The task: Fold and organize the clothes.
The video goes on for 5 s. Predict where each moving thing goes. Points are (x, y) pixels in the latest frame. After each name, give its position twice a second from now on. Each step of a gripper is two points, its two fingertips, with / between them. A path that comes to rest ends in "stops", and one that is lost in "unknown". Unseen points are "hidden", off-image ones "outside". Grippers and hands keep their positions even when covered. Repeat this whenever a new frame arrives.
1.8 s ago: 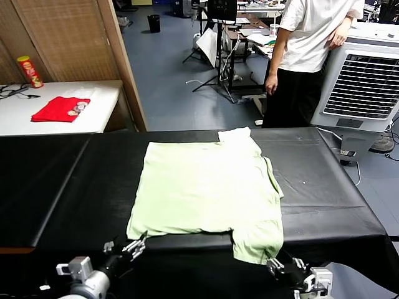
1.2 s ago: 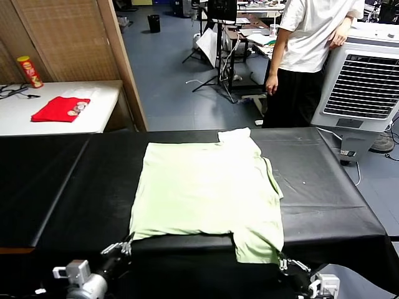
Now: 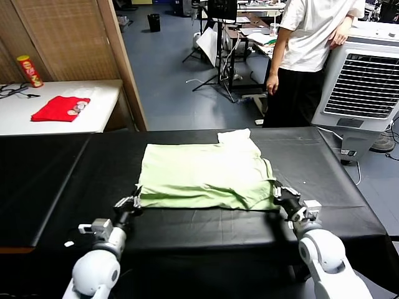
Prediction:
light green shirt: (208, 174) (208, 173) (208, 173) (209, 175) (210, 187) (209, 197) stops
robot's left gripper: (143, 187)/(145, 187) (141, 186)/(150, 186) (135, 198)/(157, 199) (143, 202)/(149, 202) (135, 215)/(137, 215) (125, 229)/(139, 230) (120, 195)/(144, 195) (134, 164)/(154, 163) (137, 165)/(156, 164) (142, 165)/(152, 164) (144, 160)/(145, 160)
robot's right gripper: (270, 177)/(268, 177) (280, 182)/(265, 184) (283, 201)/(266, 203) (275, 207)/(273, 208) (280, 227)/(278, 227) (291, 229)/(270, 232) (288, 174)/(264, 178) (271, 150)/(251, 151) (262, 149)/(244, 149) (256, 151)/(244, 151) (252, 144)/(251, 144)

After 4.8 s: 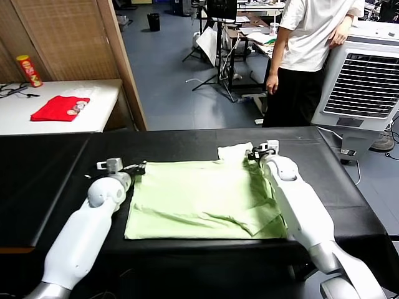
light green shirt: (208, 198) (206, 197) (206, 205) (207, 210) (207, 211) (207, 211) (207, 211) (201, 208) (201, 208) stops
robot's left gripper: (146, 163)/(148, 163) (140, 158)/(142, 158) (134, 185)/(136, 185) (128, 205)/(130, 205) (124, 200)/(141, 203) (127, 192)/(149, 192) (135, 197)/(144, 197) (136, 191)/(138, 191) (119, 194)/(141, 194) (122, 209)/(142, 208) (130, 205)/(132, 205)
robot's right gripper: (251, 147)/(249, 147) (258, 150)/(257, 150) (265, 180)/(263, 181) (264, 192)/(262, 193) (278, 184)/(259, 187) (271, 170)/(251, 173) (260, 175)/(256, 176) (264, 176)/(258, 177) (281, 177)/(259, 178) (278, 177)/(256, 178) (278, 176)/(256, 178)

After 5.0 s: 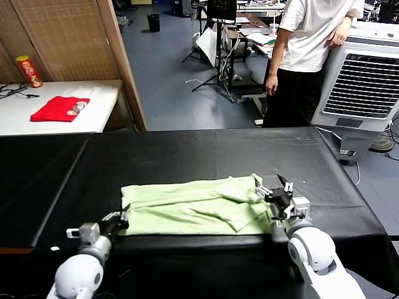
light green shirt: (198, 208) (151, 204) (176, 204) (182, 204) (183, 204) (183, 204) (183, 204) (183, 204) (183, 204) (155, 203) (80, 192)
robot's left gripper: (130, 205)/(132, 205) (86, 192)/(89, 192) (170, 196)/(172, 195) (202, 192)/(204, 192) (199, 190)/(213, 187) (155, 189)/(177, 185) (140, 197)/(161, 192) (141, 202)/(159, 194) (150, 200)/(153, 199) (126, 196)/(128, 196) (58, 170)/(61, 170)
robot's right gripper: (278, 176)/(256, 178) (283, 177)/(260, 178) (300, 185)/(275, 185) (301, 186)/(276, 187) (280, 181)/(257, 183) (226, 181)/(205, 189) (232, 174)/(210, 183) (238, 174)/(215, 181) (240, 175)/(216, 182) (248, 178)/(224, 184) (248, 178)/(224, 183)

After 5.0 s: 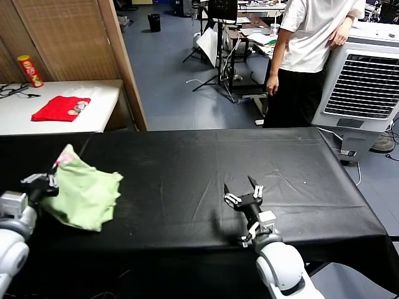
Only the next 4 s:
light green shirt: (80, 192) (113, 198) (145, 205) (148, 206) (148, 206) (168, 197) (180, 192) stops
robot's left gripper: (58, 170)/(61, 170) (137, 189)/(139, 189) (183, 190)/(195, 192) (158, 186)/(183, 189) (148, 193)/(172, 194) (139, 197)/(163, 198) (128, 199)/(153, 200) (114, 215)/(141, 216) (96, 236)/(124, 235)
robot's right gripper: (248, 178)/(224, 183) (255, 181)/(231, 186) (238, 191)/(216, 198) (201, 196)/(181, 197) (188, 188)/(177, 186) (198, 169)/(196, 170) (245, 170)/(229, 183) (289, 207)/(262, 210) (301, 235)/(271, 236)

